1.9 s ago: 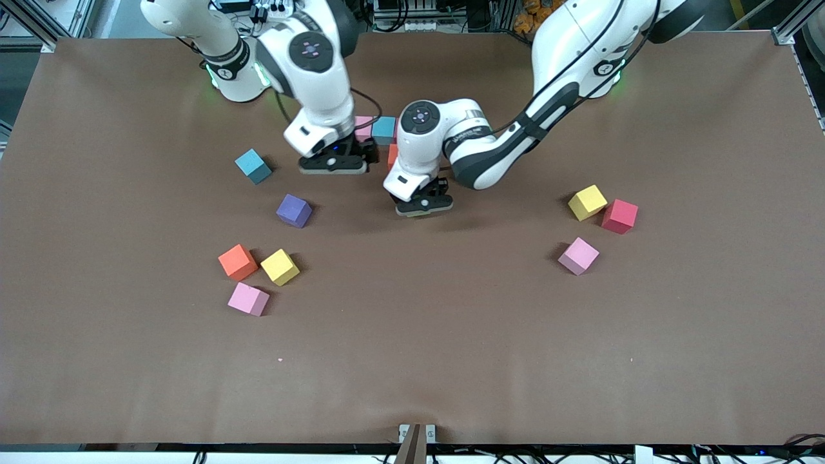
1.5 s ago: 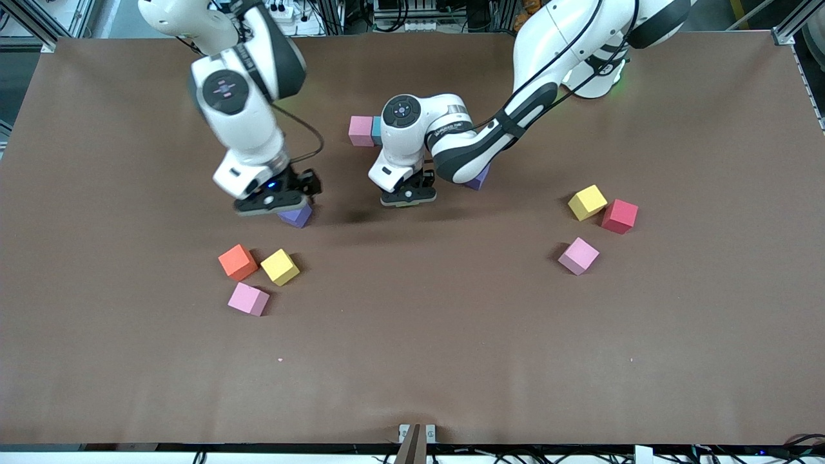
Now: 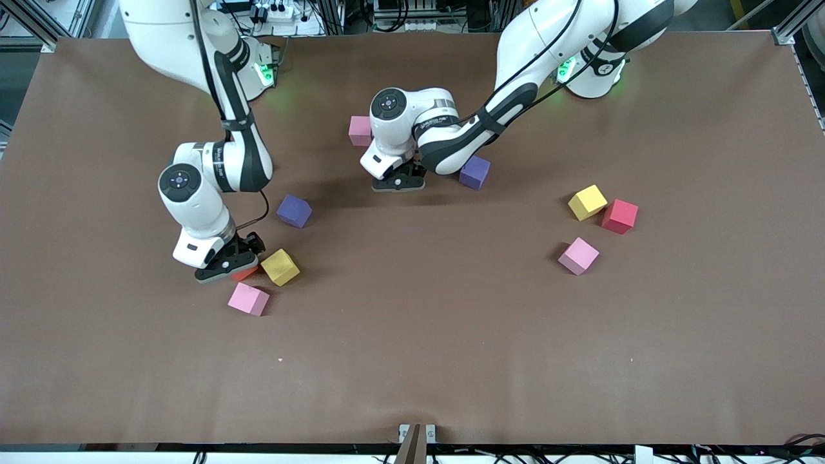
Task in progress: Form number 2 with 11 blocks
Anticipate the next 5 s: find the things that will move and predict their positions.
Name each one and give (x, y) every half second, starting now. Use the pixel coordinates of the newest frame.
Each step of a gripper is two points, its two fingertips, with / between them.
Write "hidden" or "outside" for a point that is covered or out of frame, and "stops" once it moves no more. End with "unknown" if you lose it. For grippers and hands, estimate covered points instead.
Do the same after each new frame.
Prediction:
orange block: (237, 262) (237, 262) (237, 262) (237, 262) (237, 262) (237, 264) (238, 266) (241, 262) (274, 247) (321, 228) (355, 216)
robot's left gripper: (392, 182)/(411, 181) (388, 182)/(416, 180) (391, 190)/(423, 185) (419, 195)/(449, 180) (454, 187)/(479, 165) (459, 180)/(478, 156) (463, 181)/(480, 156) (470, 187)/(485, 161) (470, 190)/(484, 164) stops
robot's right gripper: (219, 272)/(255, 260) (220, 274)/(254, 261) (215, 275)/(250, 261) (225, 274)/(257, 261) (224, 273)/(254, 255) (223, 272)/(252, 254) (231, 275)/(251, 261) (227, 272)/(245, 256) (264, 259)/(277, 238) (314, 238)/(322, 216) (357, 224)/(361, 203)

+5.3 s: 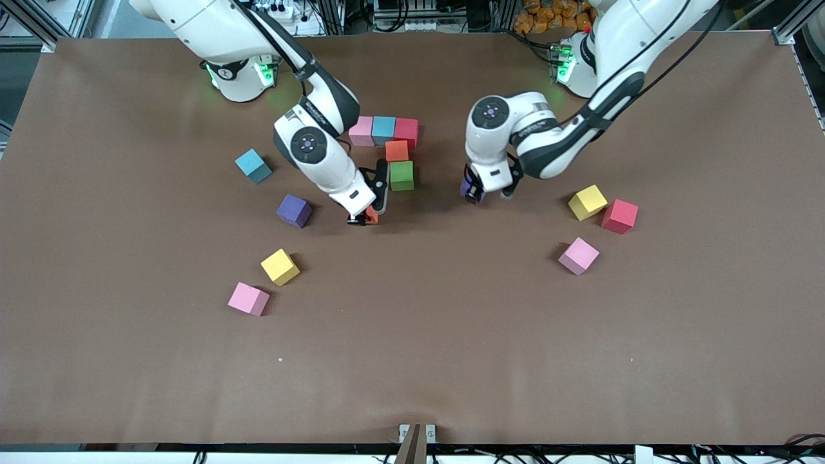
orange block: (366, 211) (373, 199) (376, 189) (375, 185) (377, 181) stops
purple block: (473, 187) (492, 216) (503, 233) (503, 233) (503, 233) (503, 233) (503, 233) (503, 233) (503, 233) (498, 229) (490, 223)
robot's left gripper: (476, 201)/(484, 183) (501, 236)/(505, 216) (508, 246)/(511, 226) (508, 246)/(511, 225) (508, 246)/(511, 225) (509, 245)/(512, 225) (510, 245)/(512, 224) (509, 245)/(512, 224) (509, 244)/(511, 224) (506, 243)/(508, 223) (494, 237)/(496, 216)
robot's right gripper: (367, 219)/(369, 199) (376, 206)/(379, 187) (378, 198)/(381, 178) (377, 191)/(379, 173) (379, 190)/(381, 171) (380, 188)/(382, 170) (380, 188)/(382, 169) (383, 188)/(385, 170) (382, 189)/(384, 168) (381, 189)/(384, 166) (379, 188)/(383, 158)

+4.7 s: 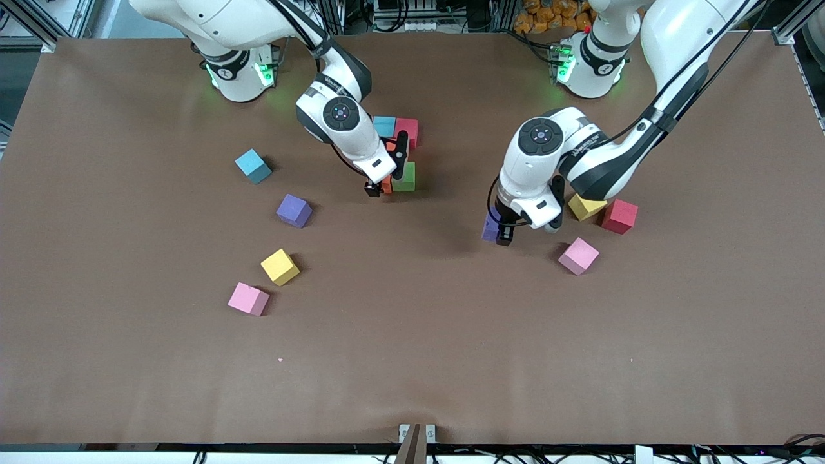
purple block: (496, 227) (485, 221) (462, 205) (440, 188) (415, 172) (382, 165) (358, 162) (353, 164) (348, 166) (353, 170) (356, 173)
robot's left gripper: (501, 241)/(503, 220) (491, 235)/(494, 215) (488, 233)/(491, 212) (459, 211)/(463, 191) (418, 182)/(422, 162) (383, 178)/(385, 157) (357, 176)/(358, 155) (351, 182)/(352, 162) (353, 178)/(354, 159) (358, 182)/(359, 163) (360, 183)/(361, 164)
robot's right gripper: (380, 190)/(384, 164) (378, 186)/(382, 155) (370, 186)/(374, 155) (331, 199)/(340, 167) (272, 229)/(289, 197) (224, 257)/(244, 226) (207, 286)/(227, 254) (208, 304)/(229, 272) (227, 312)/(246, 280) (229, 320)/(248, 288) (235, 319)/(253, 288)

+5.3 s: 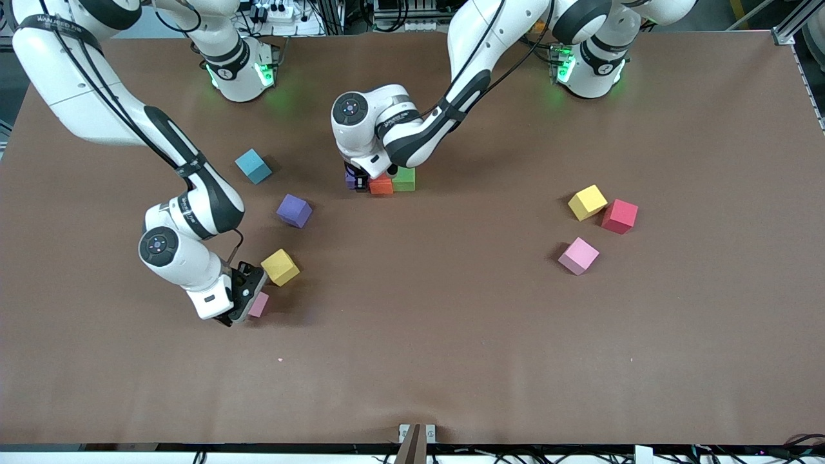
pink block: (249, 302) (249, 303) (245, 307) (245, 307) hidden (290, 280) (311, 268) (344, 245) (353, 233) (357, 216) (347, 213)
robot's left gripper: (362, 186)/(362, 168) (359, 188)/(359, 159) (355, 174)/(357, 144) (364, 177)/(366, 145) (405, 209)/(405, 174) (459, 243)/(459, 207) (505, 257)/(510, 221) (542, 264)/(557, 231) (564, 277)/(583, 248) (564, 270)/(584, 244) (570, 272)/(591, 246)
robot's right gripper: (240, 319)/(257, 288) (247, 314)/(258, 295) (241, 320)/(252, 301) (240, 319)/(252, 298) (246, 312)/(259, 291) (270, 295)/(287, 277) (309, 272)/(327, 258) (343, 244)/(363, 234) (345, 240)/(364, 232) (346, 222)/(366, 219) (331, 222)/(351, 222)

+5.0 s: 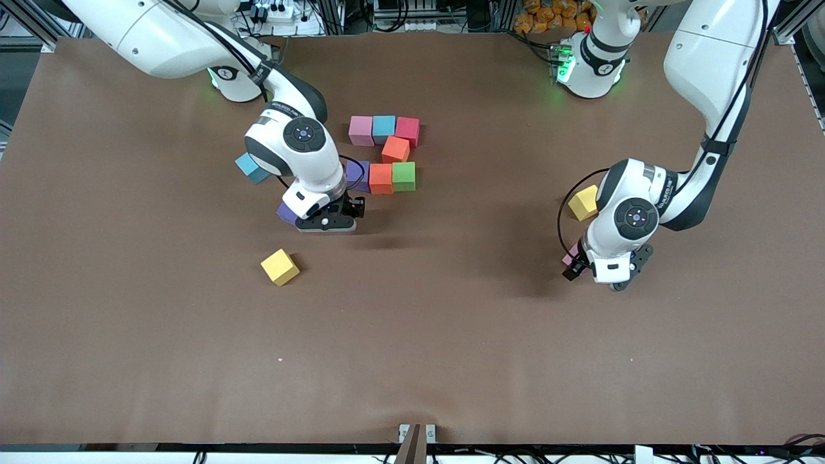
pink block: (579, 259) (578, 260) (577, 260) (577, 259) (567, 256) (545, 249) (504, 240) (494, 240) (469, 244) (454, 246) hidden
robot's left gripper: (570, 272)/(591, 246) (572, 272)/(594, 247) (569, 271)/(593, 248) (569, 276)/(593, 254) (574, 273)/(589, 260) (539, 260)/(557, 249) (498, 247)/(517, 239) (488, 249)/(509, 243) (464, 252)/(485, 247) (434, 250)/(456, 245) (412, 254)/(433, 249)
robot's right gripper: (331, 222)/(352, 222) (334, 217)/(354, 217) (343, 208)/(363, 208) (343, 206)/(362, 206) (346, 202)/(366, 202) (343, 206)/(362, 205) (345, 206)/(364, 206) (340, 205)/(369, 205) (333, 208)/(365, 209) (320, 227)/(354, 231) (277, 258)/(313, 257)

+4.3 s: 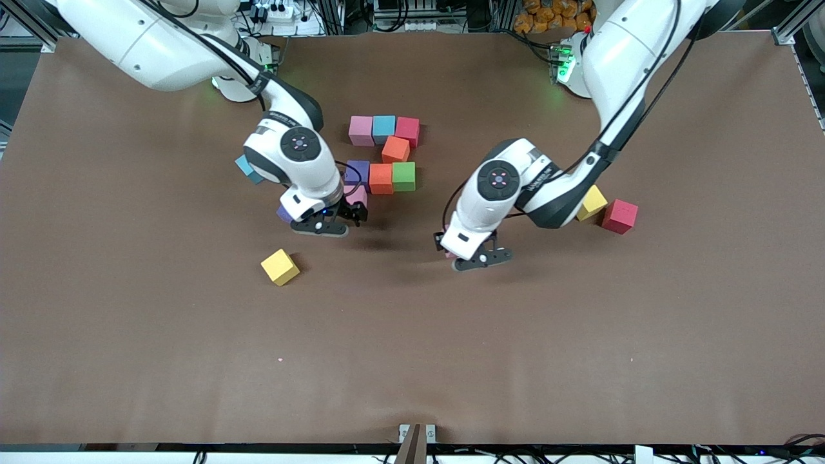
pink block: (454, 246) hidden hidden hidden hidden (369, 237) (367, 236) (363, 235) (367, 237) (373, 239) (413, 259)
robot's left gripper: (447, 250)/(468, 246) (420, 252)/(441, 247) (400, 258)/(421, 252) (381, 255)/(402, 250) (365, 244)/(386, 240) (358, 244)/(379, 240) (355, 242)/(375, 239) (352, 241)/(373, 239) (352, 241)/(372, 238) (365, 248)/(385, 241) (411, 269)/(425, 254)
robot's right gripper: (324, 220)/(357, 223) (300, 245)/(335, 246) (256, 269)/(292, 265) (251, 275)/(285, 263) (254, 275)/(286, 260) (250, 279)/(282, 261) (253, 277)/(283, 257) (258, 274)/(285, 253) (262, 275)/(289, 253) (255, 279)/(281, 257) (255, 280)/(282, 258)

